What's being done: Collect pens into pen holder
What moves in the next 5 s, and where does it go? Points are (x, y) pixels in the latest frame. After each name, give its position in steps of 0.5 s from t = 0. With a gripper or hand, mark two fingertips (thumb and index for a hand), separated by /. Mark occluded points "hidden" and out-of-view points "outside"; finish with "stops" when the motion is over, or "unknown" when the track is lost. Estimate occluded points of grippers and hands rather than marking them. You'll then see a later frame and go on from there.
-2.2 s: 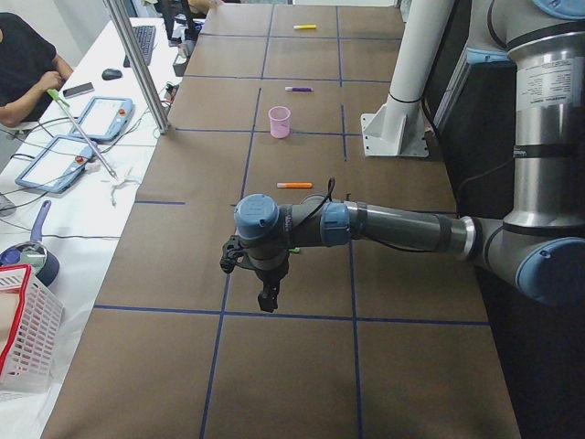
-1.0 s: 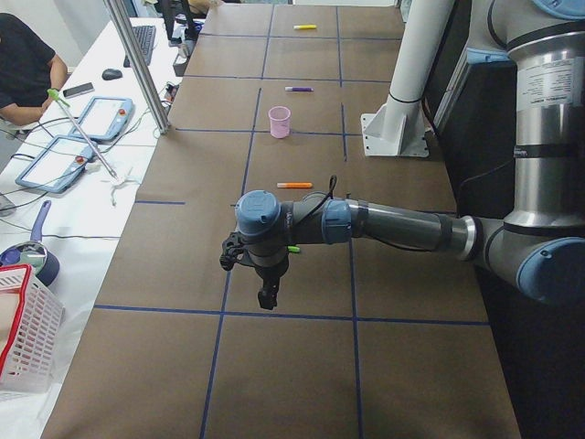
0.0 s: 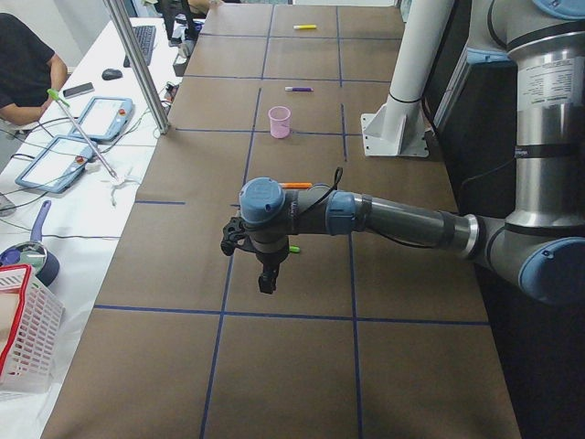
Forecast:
hand on the left: (46, 102)/(51, 97) (47, 102)/(52, 97) (47, 101)/(53, 96) (59, 95)/(66, 91) (79, 87)/(87, 84) (100, 78)/(108, 78) (110, 73)/(119, 74) stops
robot's left gripper: (272, 287)/(281, 256) (265, 264)/(277, 237) (266, 246)/(278, 222) (264, 245)/(274, 223) (262, 255)/(271, 233) (266, 256)/(273, 237) (269, 253)/(275, 236) (271, 253)/(278, 236) (273, 251)/(277, 239) (274, 251)/(278, 241) (276, 249)/(277, 244)

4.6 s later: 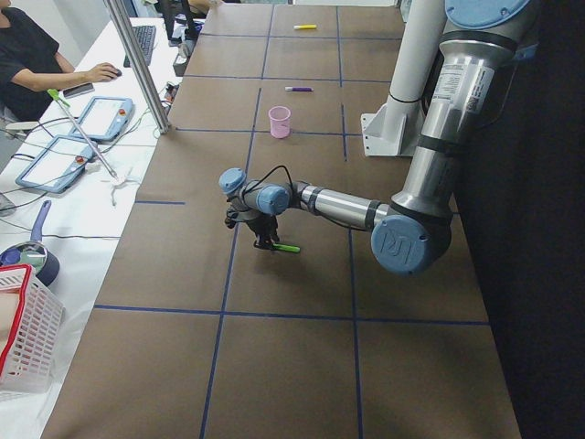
green pen: (281, 247) (280, 246) (270, 203) (266, 151) (268, 127) (270, 107) (273, 90) (274, 102) (276, 112) (279, 122) (279, 122)
robot's left gripper: (275, 251)/(278, 242) (275, 246)/(276, 242) (264, 205)/(267, 202) (258, 149)/(261, 146) (266, 104)/(269, 102) (272, 86)/(275, 84) (269, 88)/(272, 87) (270, 101)/(273, 99) (274, 107)/(279, 104) (269, 108)/(281, 99) (255, 119)/(265, 106)

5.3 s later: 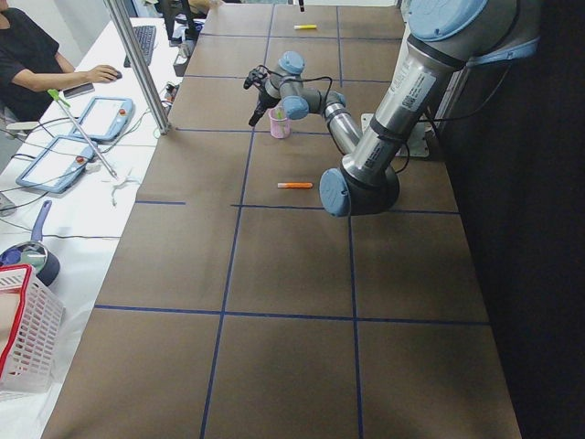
yellow pen: (305, 27) (305, 27) (305, 27) (305, 27) (305, 26) (304, 26) (302, 26) (297, 22) (286, 26) (274, 43) (262, 61)
hand on the left: (112, 73)/(122, 74) (112, 73)/(122, 74) (112, 72)/(122, 74) (112, 72)/(122, 74) (109, 73)/(118, 74) (91, 75)/(100, 75) (73, 77)/(81, 77) (63, 79)/(70, 78) stops
robot's right gripper: (303, 15)/(302, 9) (300, 25)/(300, 18) (300, 28)/(300, 22) (301, 29)/(301, 24) (302, 30)/(302, 26) (303, 30)/(303, 27) (303, 30)/(303, 28) (294, 25)/(294, 24) (279, 20)/(278, 19) (260, 34)/(259, 33) (255, 59)/(255, 59)

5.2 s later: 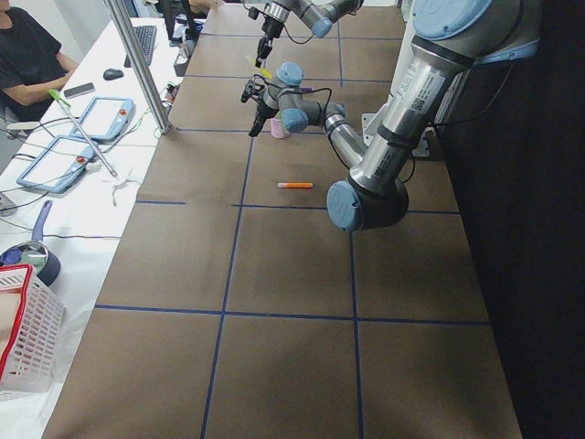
yellow pen: (259, 67) hidden hidden hidden hidden hidden hidden hidden hidden hidden (278, 119)
robot's left gripper: (251, 136)/(258, 120) (251, 140)/(258, 123) (251, 140)/(258, 123) (251, 140)/(258, 123) (257, 153)/(263, 136) (282, 169)/(286, 152) (293, 173)/(296, 156) (287, 187)/(290, 171) (286, 191)/(289, 175) (286, 189)/(287, 179) (286, 189)/(287, 184)
robot's right gripper: (256, 68)/(255, 67) (258, 89)/(257, 88) (265, 104)/(264, 102) (273, 111)/(273, 109) (275, 111)/(272, 104) (265, 87)/(262, 78) (259, 66)/(259, 59) (266, 62)/(266, 55) stops

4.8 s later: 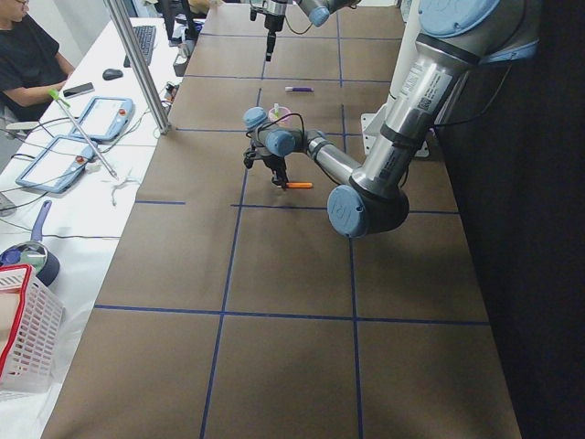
orange pen: (294, 185) (293, 178) (291, 171) (284, 147) (278, 122) (271, 96) (272, 98) (275, 104) (278, 110) (279, 115) (280, 119)
hand on the left: (62, 84)/(69, 80) (56, 92)/(62, 92) (50, 100)/(55, 104) stops
robot's left gripper: (286, 189)/(287, 183) (286, 188)/(287, 185) (282, 171)/(283, 168) (266, 128)/(268, 125) (259, 98)/(261, 95) (263, 88)/(265, 85) (271, 90)/(273, 87) (275, 94)/(277, 92) (277, 99)/(279, 96) (276, 103)/(283, 94) (275, 88)/(283, 79)

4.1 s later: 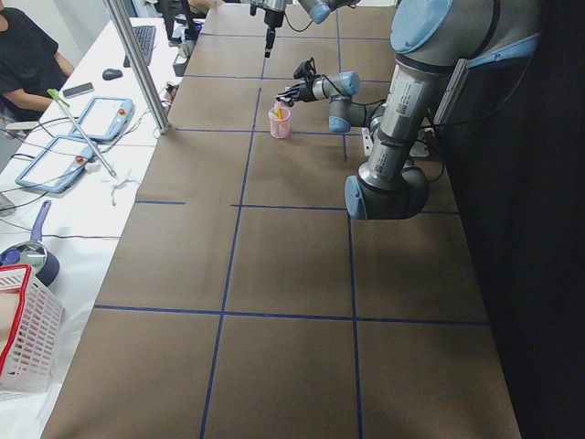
robot's left gripper: (277, 100)/(279, 97) (275, 102)/(283, 92) (274, 84)/(282, 75) (266, 96)/(274, 86) (250, 112)/(260, 99) (247, 126)/(254, 107) stops
robot's right gripper: (267, 59)/(267, 52) (267, 59)/(267, 52) (274, 68)/(274, 61) (279, 83)/(281, 74) (285, 92)/(287, 82) (290, 93)/(292, 82) (290, 94)/(292, 83) (293, 93)/(294, 88) (294, 93)/(295, 88) (295, 92)/(295, 90) (292, 86)/(293, 84)

